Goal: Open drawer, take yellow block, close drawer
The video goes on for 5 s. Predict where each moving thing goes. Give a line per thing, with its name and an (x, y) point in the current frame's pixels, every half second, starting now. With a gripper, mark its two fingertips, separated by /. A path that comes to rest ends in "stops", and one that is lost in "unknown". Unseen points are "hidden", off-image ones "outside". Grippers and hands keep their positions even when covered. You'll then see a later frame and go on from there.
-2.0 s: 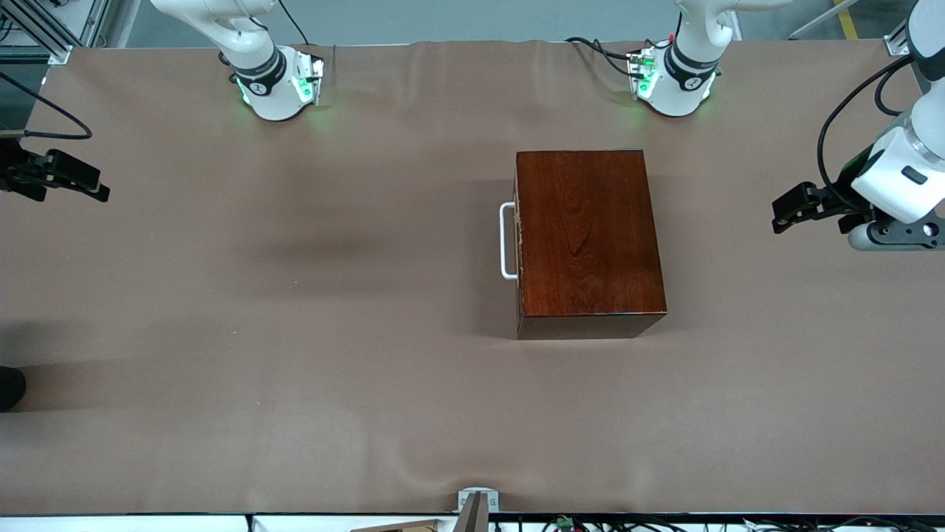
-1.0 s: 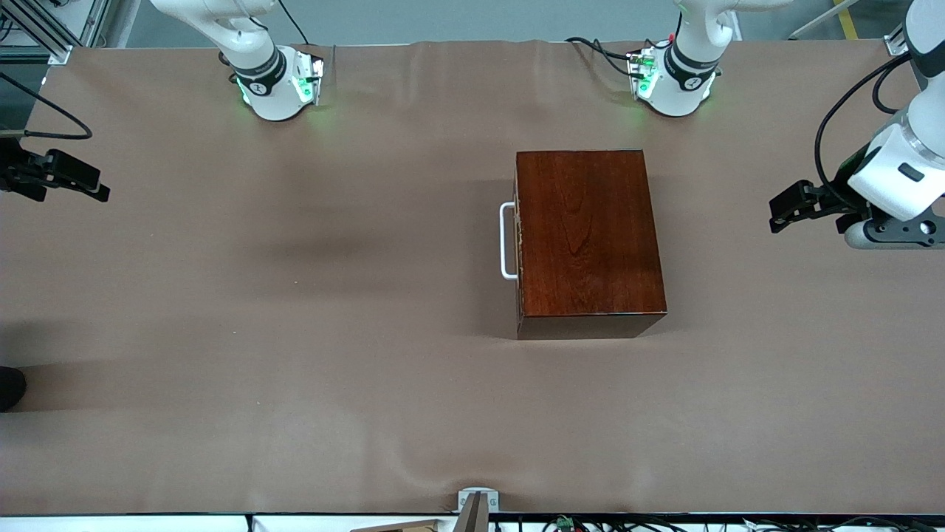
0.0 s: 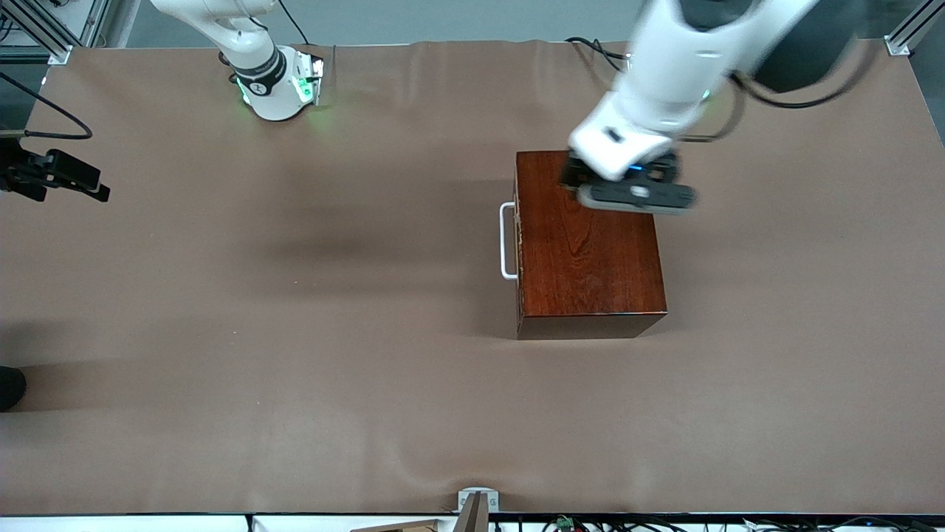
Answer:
wooden drawer with white handle: (577, 242) (577, 242) (577, 242) (577, 242) (577, 242) (577, 242) (577, 242) (577, 242) (575, 242) (562, 242) (552, 242)
robot's left gripper: (573, 196)/(630, 201) (458, 177)/(508, 176) (451, 200)/(494, 199) (457, 222)/(498, 220) (463, 236)/(503, 233) (459, 239)/(498, 237) (460, 243)/(501, 241) (466, 244)/(506, 243) (464, 243)/(503, 242) (449, 242)/(489, 242) (438, 242)/(479, 243)

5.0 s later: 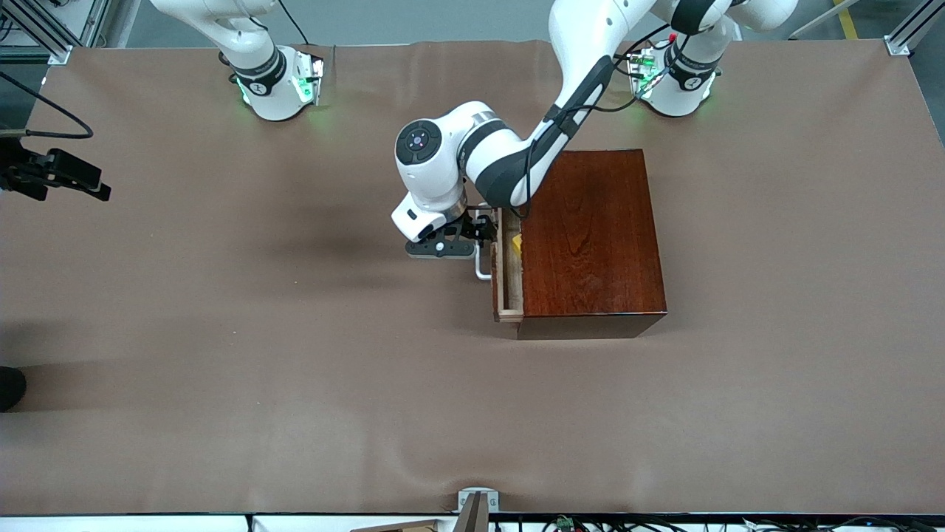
wooden drawer with white handle: (552, 242) (540, 242) (526, 242) (512, 242) (500, 242) stops
yellow block: (529, 245) (517, 245) (502, 245) (488, 245) (475, 245) stops
robot's left gripper: (439, 242)/(479, 243) (425, 240)/(466, 242) (412, 240)/(454, 243) (394, 236)/(436, 241) (380, 231)/(421, 239) (387, 239)/(431, 245) (491, 234)/(545, 228) (664, 231)/(724, 225) (748, 233)/(809, 229) (765, 230)/(826, 235) (764, 230)/(825, 235)
robot's right gripper: (47, 195)/(106, 195) (47, 194)/(106, 195) (53, 194)/(112, 194) (63, 195)/(122, 193) (112, 203)/(169, 196) (115, 206)/(172, 198) (176, 214)/(230, 201) (250, 234)/(298, 217) (282, 224)/(332, 215) (311, 210)/(360, 219) (373, 199)/(411, 228)

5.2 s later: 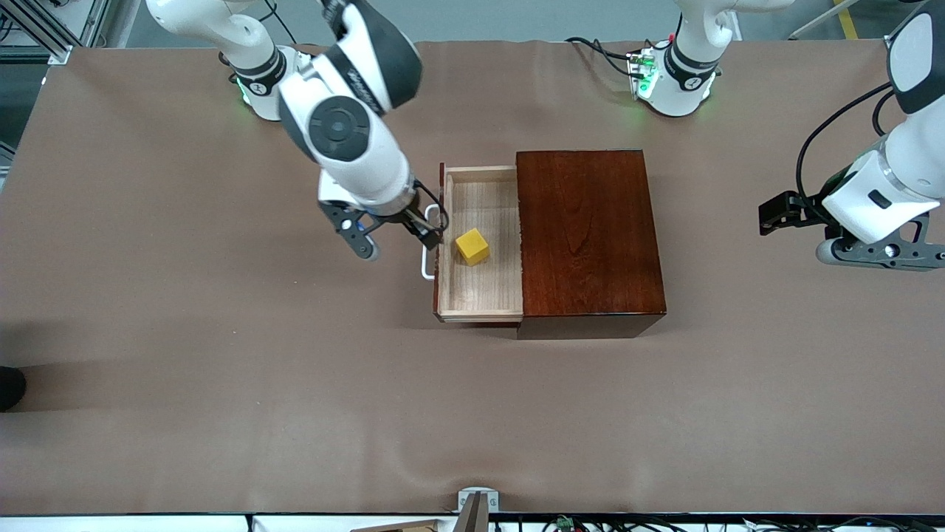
yellow block: (472, 245) (472, 245) (472, 245) (472, 246) (469, 248) (453, 255) (413, 263) (351, 274) (288, 296) (230, 323) (225, 346)
robot's left gripper: (764, 230)/(825, 235) (764, 230)/(825, 235) (764, 230)/(825, 235) (764, 230)/(825, 235) (764, 230)/(825, 235) (764, 230)/(825, 235) (741, 225)/(801, 232) (621, 183)/(679, 200) (516, 153)/(562, 181) (442, 170)/(474, 204) (426, 196)/(433, 238)
robot's right gripper: (397, 204)/(427, 238) (462, 214)/(475, 254) (461, 223)/(468, 264) (477, 227)/(483, 265) (478, 232)/(482, 262) (468, 244)/(470, 270) (431, 247)/(435, 275) (357, 254)/(370, 281) (289, 272)/(311, 291) (224, 308)/(252, 314) (212, 339)/(238, 340)

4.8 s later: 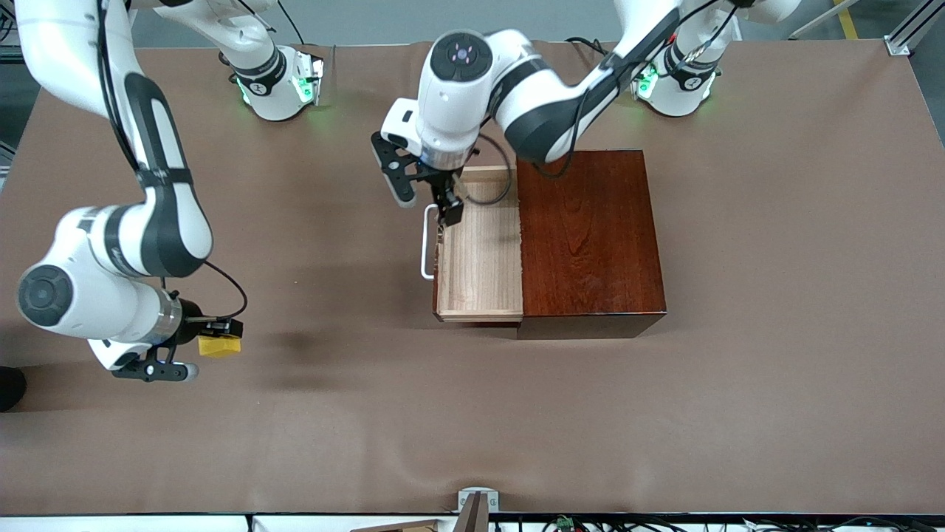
wooden drawer with white handle: (498, 242) (498, 242) (498, 242) (514, 242) (530, 242) (546, 242) (557, 242) (568, 242) (577, 242) stops
robot's left gripper: (421, 182)/(440, 221) (425, 211)/(423, 252) (422, 224)/(421, 263) (430, 227)/(427, 266) (436, 226)/(433, 265) (476, 226)/(474, 266) (509, 226)/(508, 266) (511, 228)/(510, 268) (479, 234)/(485, 272) (513, 226)/(559, 250) (656, 252)/(717, 261)
robot's right gripper: (210, 332)/(237, 333) (219, 340)/(245, 340) (218, 337)/(242, 338) (211, 335)/(235, 340) (197, 330)/(235, 339) (177, 323)/(219, 331) (140, 294)/(189, 295) (102, 244)/(157, 242) (75, 182)/(138, 176) (50, 157)/(116, 155) (54, 157)/(120, 155)

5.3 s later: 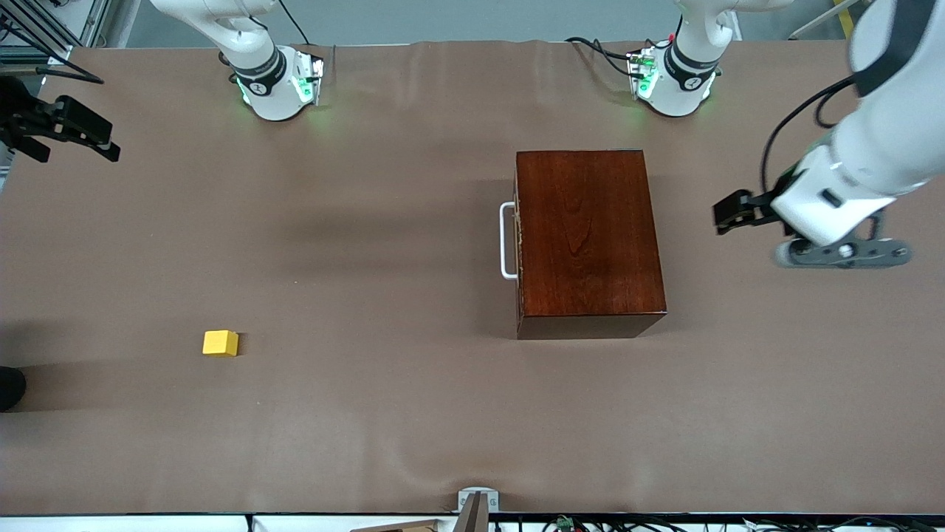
robot's left gripper: (719, 230)/(781, 231) (784, 215)/(845, 217) (783, 205)/(844, 208) (781, 207)/(842, 210) (782, 208)/(843, 211) (788, 208)/(850, 211) (789, 210)/(852, 212) stops
robot's right gripper: (51, 156)/(116, 156) (43, 159)/(109, 159) (46, 160)/(112, 160) (49, 169)/(112, 170) stops

